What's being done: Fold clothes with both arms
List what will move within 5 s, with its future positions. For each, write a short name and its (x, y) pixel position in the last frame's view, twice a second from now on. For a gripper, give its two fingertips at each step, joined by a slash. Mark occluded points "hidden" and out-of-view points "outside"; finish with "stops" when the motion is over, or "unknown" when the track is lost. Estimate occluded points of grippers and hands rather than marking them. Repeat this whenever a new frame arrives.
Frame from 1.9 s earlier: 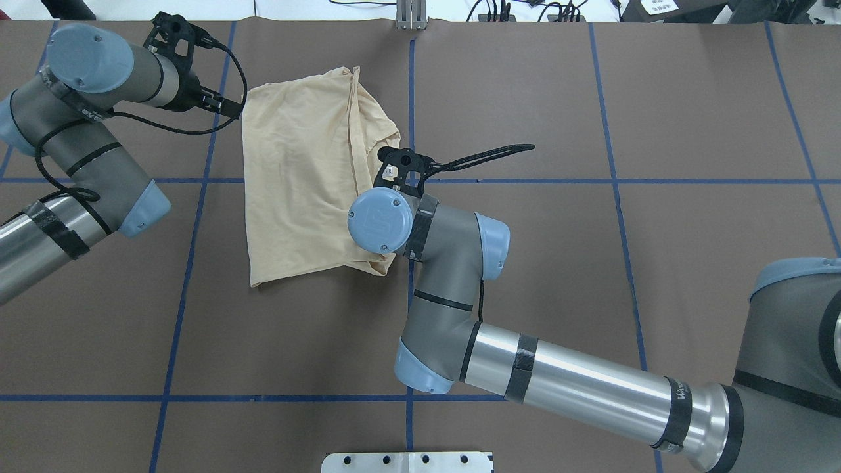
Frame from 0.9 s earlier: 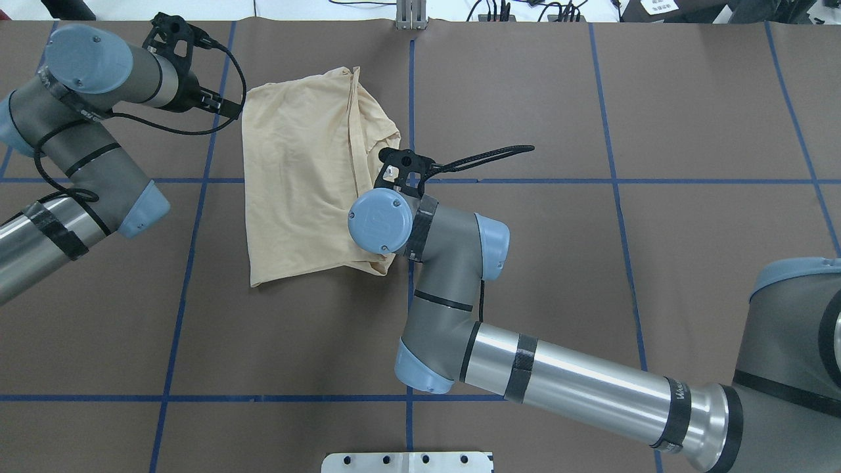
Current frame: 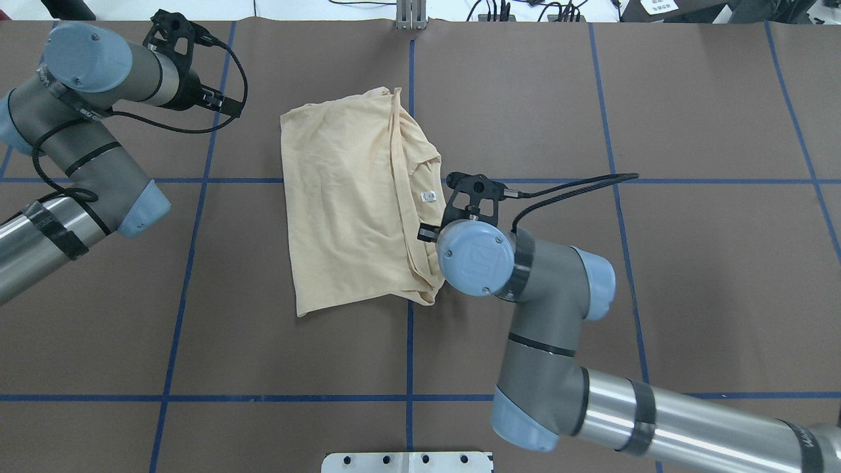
cream shirt: (360, 201) (377, 214) (394, 228) stops
robot's right gripper: (450, 236)/(450, 236) (481, 280)/(482, 280) (452, 241)/(484, 247) (415, 177)/(462, 184) (424, 176)/(468, 180) (430, 179)/(473, 182) (446, 182)/(490, 181) (483, 177)/(527, 171) (447, 185)/(495, 184) (430, 225)/(476, 227) (438, 228)/(483, 229)

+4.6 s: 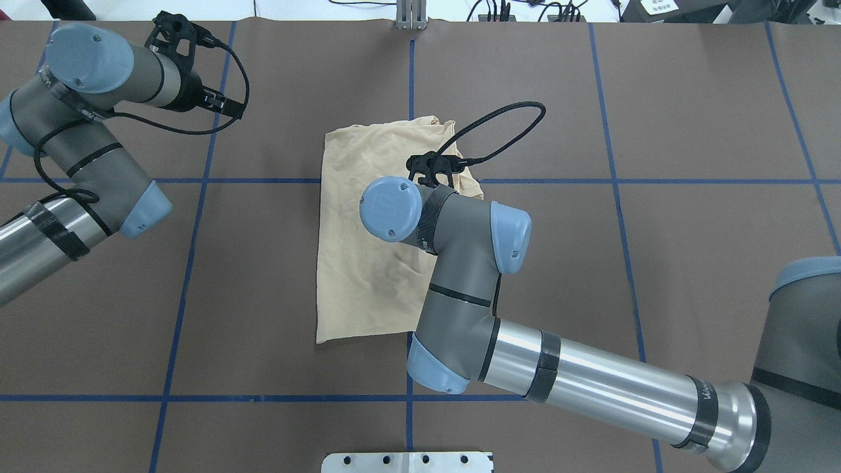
robot's left gripper: (198, 92)/(240, 110) (198, 92)/(241, 111) (199, 92)/(241, 111) (200, 92)/(242, 110) (206, 110)/(250, 124) (238, 216)/(282, 221) (283, 314)/(331, 310) (316, 333)/(347, 331) (318, 328)/(341, 327) (312, 330)/(335, 329) (315, 332)/(336, 332)
robot's right gripper: (432, 227)/(478, 229) (440, 229)/(485, 228) (460, 232)/(505, 230) (498, 239)/(545, 235) (482, 235)/(534, 236) (488, 244)/(538, 251) (490, 245)/(540, 253) stops

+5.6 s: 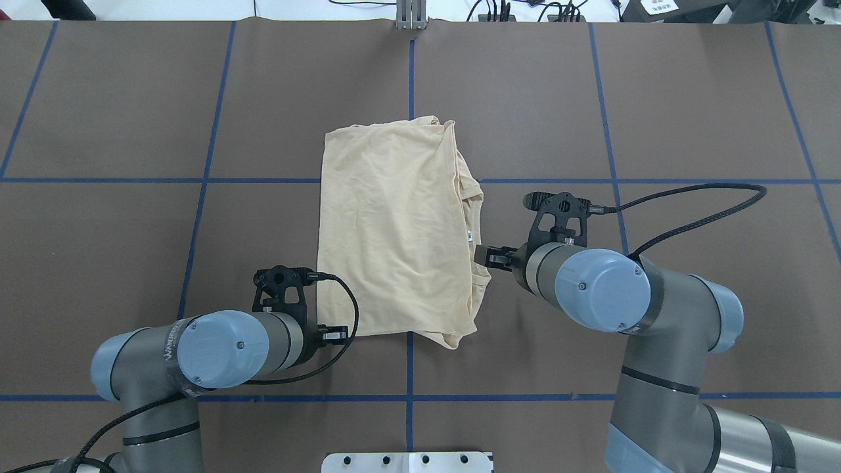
cream shirt: (397, 230) (397, 230) (397, 230) (397, 230) (397, 230) (397, 230) (397, 230) (401, 241) (411, 284) (412, 276) (413, 267)
robot's left gripper: (317, 334)/(336, 333) (326, 333)/(329, 333) (328, 332)/(329, 332) (329, 332)/(330, 332) (329, 332)/(329, 332) (329, 332)/(329, 332) (331, 332)/(331, 332) (336, 335)/(337, 335) (321, 362)/(322, 362) (325, 310)/(326, 310) (328, 242)/(329, 242)
robot's right gripper: (487, 253)/(537, 260) (487, 254)/(537, 261) (476, 272)/(524, 282) (455, 284)/(497, 297) (458, 286)/(494, 297) (466, 288)/(474, 291) (468, 289)/(469, 290) (468, 291)/(470, 291) (484, 344)/(486, 344) (483, 291)/(484, 292) (479, 248)/(481, 248)

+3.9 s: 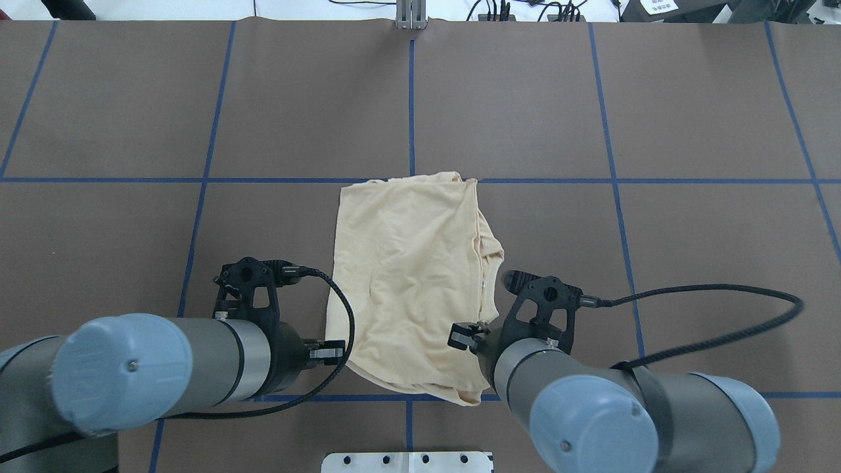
cream shirt: (411, 285) (412, 277) (413, 269) (414, 261) (415, 258) stops
robot's left gripper: (325, 357)/(326, 357) (324, 322)/(325, 322) (328, 250)/(329, 250) (332, 217)/(332, 217) (332, 196)/(336, 197) (287, 160)/(334, 177) (276, 159)/(324, 177) (275, 159)/(324, 177) (276, 158)/(324, 177) (276, 157)/(324, 176) (237, 156)/(288, 175)
robot's right gripper: (482, 339)/(484, 340) (484, 301)/(486, 301) (478, 252)/(480, 252) (485, 234)/(487, 234) (481, 222)/(486, 223) (433, 210)/(477, 219) (411, 237)/(460, 247) (443, 207)/(490, 210) (488, 148)/(533, 140) (489, 139)/(535, 133) (593, 147)/(641, 140)

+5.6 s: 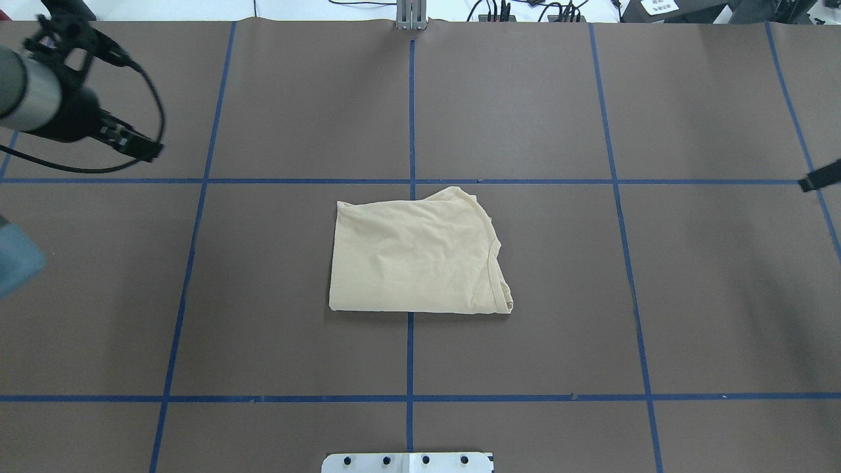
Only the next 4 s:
robot's left gripper: (87, 113)/(138, 145) outside outside outside outside outside outside outside outside
robot's right gripper: (817, 190)/outside outside outside outside outside stops

